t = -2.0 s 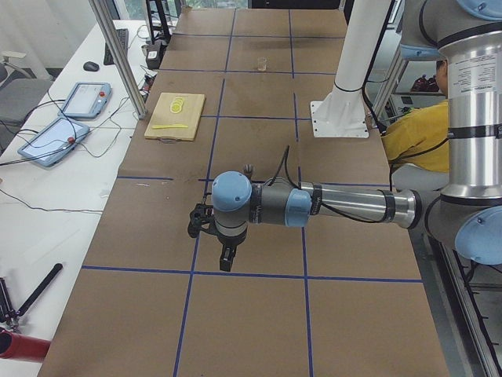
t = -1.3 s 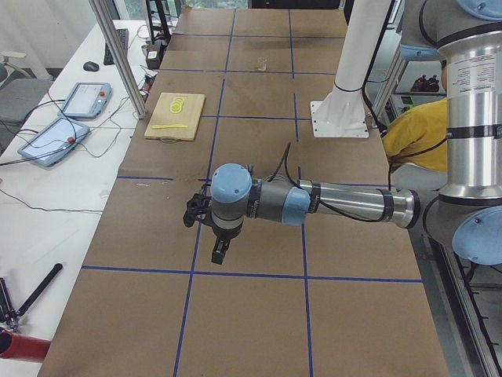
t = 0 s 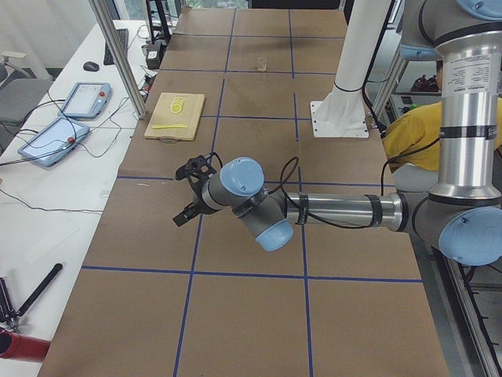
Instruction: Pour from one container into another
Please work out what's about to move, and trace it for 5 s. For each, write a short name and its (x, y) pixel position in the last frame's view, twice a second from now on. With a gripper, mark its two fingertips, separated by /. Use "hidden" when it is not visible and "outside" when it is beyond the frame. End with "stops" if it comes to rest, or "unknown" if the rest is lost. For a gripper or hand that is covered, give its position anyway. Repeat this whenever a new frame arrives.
robot's left gripper: (180, 219)/(203, 203) (191, 197)/(209, 179) (202, 176)/(215, 158) (221, 171)/(230, 154) (240, 172)/(247, 155) (243, 179)/(249, 163) (244, 185)/(249, 169) (244, 188)/(248, 174) stops

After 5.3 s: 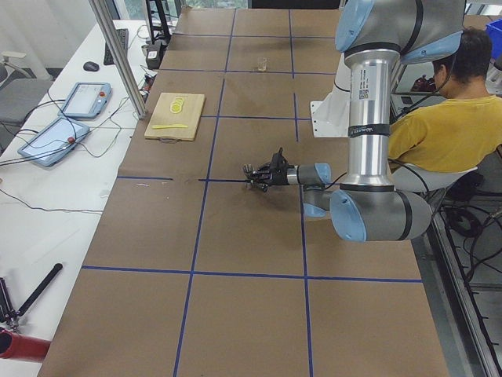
metal jigger: (249, 177) (249, 171) (249, 166) (254, 155) (259, 141) (254, 127) (249, 113) (247, 100) (250, 88) (251, 81) (251, 82)
robot's left gripper: (246, 181)/(247, 177) (246, 177)/(247, 173) (246, 172)/(247, 168) (251, 160)/(253, 156) (257, 145)/(260, 143) (253, 130)/(257, 129) (244, 113)/(249, 113) (243, 103)/(248, 102) (246, 92)/(250, 92) (249, 85)/(253, 85) (249, 86)/(253, 85)

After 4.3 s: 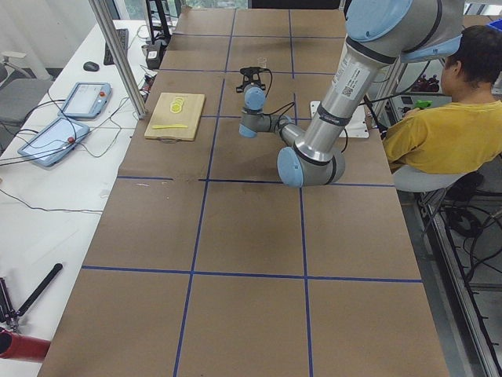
robot's right gripper: (243, 2)/outside (243, 2)/outside (245, 9)/(245, 4) (248, 17)/(248, 12) (247, 32)/(249, 26) (251, 46)/(253, 39) (255, 55)/(257, 46) (257, 61)/(259, 52) (258, 66)/(259, 57) stops

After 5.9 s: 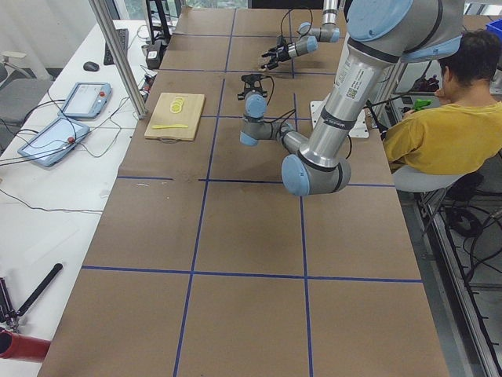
small clear glass cup: (262, 64) (262, 64) (262, 64) (262, 64) (262, 64) (260, 62) (257, 57) (253, 53) (250, 51) stops
robot's right gripper: (261, 69)/(262, 60) (261, 70)/(262, 60) (260, 73)/(261, 63) (260, 72)/(260, 63) (259, 71)/(259, 65) (258, 70)/(258, 64) (253, 64)/(253, 58) (247, 56)/(248, 49) (243, 52)/(243, 45) (241, 55)/(240, 47) (240, 60)/(239, 51)

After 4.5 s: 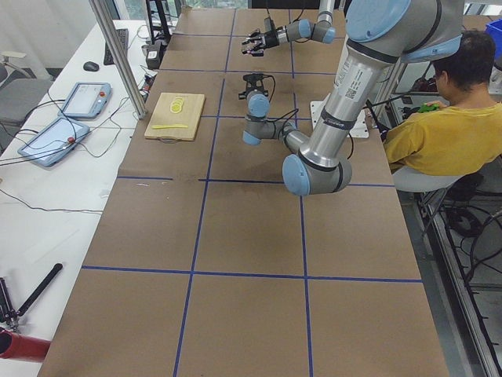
small clear glass cup: (246, 48) (246, 51) (246, 55) (248, 57) (250, 59) stops
robot's right gripper: (241, 55)/(241, 47) (240, 60)/(239, 51) (240, 63)/(239, 54) (243, 66)/(241, 56) stops

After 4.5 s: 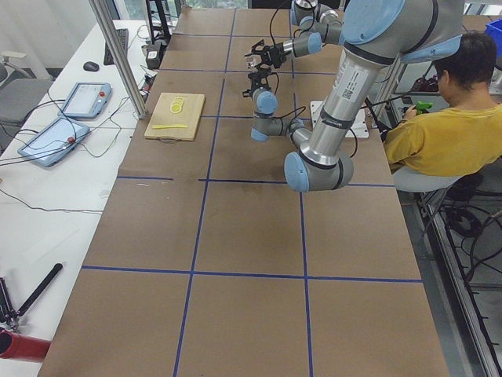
metal jigger: (256, 84) (256, 84) (256, 84) (256, 84) (256, 84) (256, 84) (256, 84) (256, 84) (255, 85) (251, 89) (247, 94)
small clear glass cup: (251, 61) (251, 62) (252, 62) (252, 62) (252, 62) (251, 61) (251, 61) (247, 57) (242, 54) (238, 51) (234, 48)
robot's right gripper: (247, 69)/(243, 59) (246, 68)/(243, 58) (246, 67)/(243, 58) (246, 67)/(242, 58) (246, 66)/(242, 57) (246, 67)/(242, 57) (245, 66)/(242, 56) (243, 65)/(239, 55) (235, 60)/(231, 50) (229, 55)/(226, 44) (229, 54)/(226, 44)

